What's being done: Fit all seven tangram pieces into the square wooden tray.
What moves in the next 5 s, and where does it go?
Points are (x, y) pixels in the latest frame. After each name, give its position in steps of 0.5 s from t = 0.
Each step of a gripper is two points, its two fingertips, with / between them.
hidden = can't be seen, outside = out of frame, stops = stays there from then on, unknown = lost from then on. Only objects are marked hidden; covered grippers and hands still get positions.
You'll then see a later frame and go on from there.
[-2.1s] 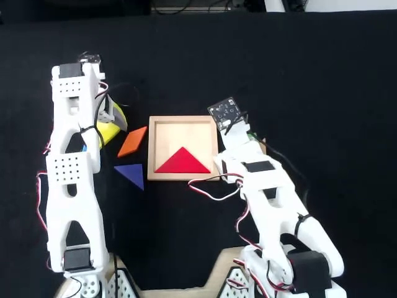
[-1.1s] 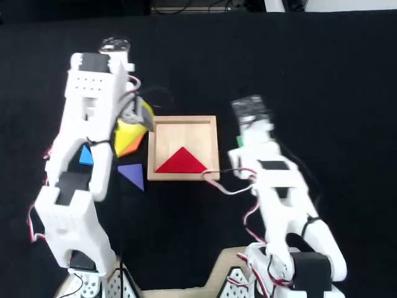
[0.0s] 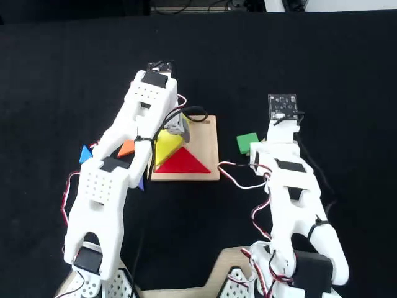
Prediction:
yellow large triangle: (166, 143) (167, 143) (167, 143) (167, 143) (165, 145) (163, 147) (163, 149) (163, 150) (161, 153) (160, 155) (160, 156)
square wooden tray: (183, 148) (183, 148) (183, 148) (183, 148) (183, 148) (183, 148) (183, 149) (183, 150) (182, 153) (181, 156) (180, 157)
red large triangle: (182, 163) (182, 163) (182, 163) (182, 163) (182, 163) (183, 164) (183, 165) (184, 165) (181, 169) (179, 172) (179, 173)
left gripper: (156, 140)/(188, 142) (156, 137)/(192, 138) (164, 127)/(185, 129) (171, 123)/(182, 124) (174, 128)/(182, 129) (179, 133)/(186, 135) (188, 137)/(195, 139) (195, 140)/(202, 142) (193, 147)/(200, 149) (188, 152)/(195, 153) (174, 140)/(181, 142)
right gripper: (272, 163)/(280, 163) (271, 163)/(279, 163) (271, 163)/(279, 163) (271, 163)/(279, 163) (271, 163)/(279, 163) (276, 163)/(284, 163) (283, 163)/(292, 164) (290, 164)/(298, 165) stops

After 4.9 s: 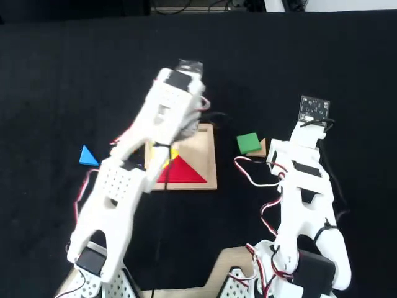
left gripper: (175, 140)/(182, 142) (171, 142)/(177, 144) (191, 150)/(198, 151) (191, 151)/(198, 153) (164, 130)/(173, 131) (86, 129)/(97, 127) (49, 187)/(58, 182) (47, 214)/(56, 207) (50, 216)/(59, 209) stops
right gripper: (290, 164)/(298, 165) (290, 164)/(298, 165) (290, 164)/(298, 165) (290, 164)/(298, 165) (288, 164)/(296, 165) (280, 162)/(288, 163) (209, 151)/(218, 147) (147, 147)/(158, 139) (129, 145)/(146, 138) (120, 143)/(143, 138) (113, 145)/(141, 138)

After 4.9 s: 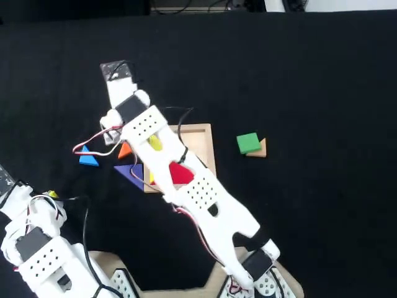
orange parallelogram: (131, 142) (131, 142) (130, 142) (126, 138) (135, 112) (160, 94) (219, 135) (209, 150) (203, 159) (203, 161) (201, 163)
right gripper: (113, 145)/(141, 138) (112, 148)/(141, 141) (118, 150)/(138, 142) (114, 146)/(134, 137) (127, 121)/(147, 113) (156, 104)/(175, 97) (211, 139)/(230, 134) (201, 153)/(218, 150) (195, 161)/(212, 158) (193, 166)/(212, 161) (189, 165)/(209, 157)

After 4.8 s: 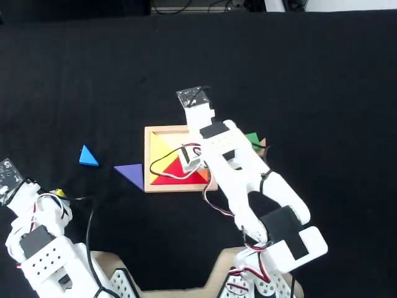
orange parallelogram: (200, 163) (201, 163) (201, 163) (201, 164) (203, 172) (203, 174) (203, 174) (205, 171) (207, 168) stops
right gripper: (189, 170)/(211, 162) (189, 157)/(206, 150) (189, 147)/(200, 143) (189, 148)/(198, 144) (189, 155)/(198, 152) (194, 154)/(202, 150) (205, 147)/(213, 144) (205, 143)/(213, 140) (202, 141)/(211, 138) (191, 154)/(200, 150) (190, 158)/(199, 154)

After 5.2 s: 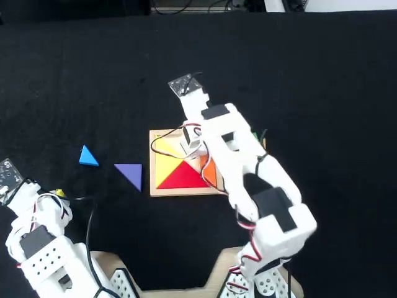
purple medium triangle: (131, 173) (131, 173) (131, 173) (131, 173) hidden hidden hidden hidden (136, 168) (152, 154) (179, 129)
left gripper: (59, 210)/(68, 204) (56, 212)/(65, 206) (52, 215)/(61, 208) stops
right gripper: (192, 158)/(200, 153) (174, 177)/(182, 171) (140, 187)/(153, 176) (117, 187)/(140, 168) (116, 188)/(140, 167) (119, 188)/(140, 166) (123, 186)/(139, 164) (126, 183)/(138, 164) (129, 177)/(140, 161) (145, 161)/(158, 145) (172, 137)/(187, 122)

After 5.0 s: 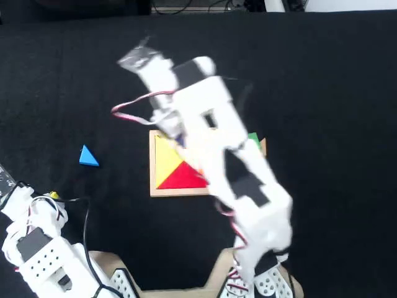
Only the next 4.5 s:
purple medium triangle: (179, 129) (195, 135) (207, 141) (204, 142) (204, 142) (208, 142) (208, 142) (207, 143) hidden hidden
right gripper: (172, 137)/(187, 122) (189, 143)/(203, 129) (202, 149)/(215, 134) (200, 150)/(213, 135) (200, 151)/(214, 136) (200, 149)/(217, 135) (200, 151)/(217, 135) (198, 157)/(214, 141) (195, 168)/(209, 155) (192, 165)/(204, 155)

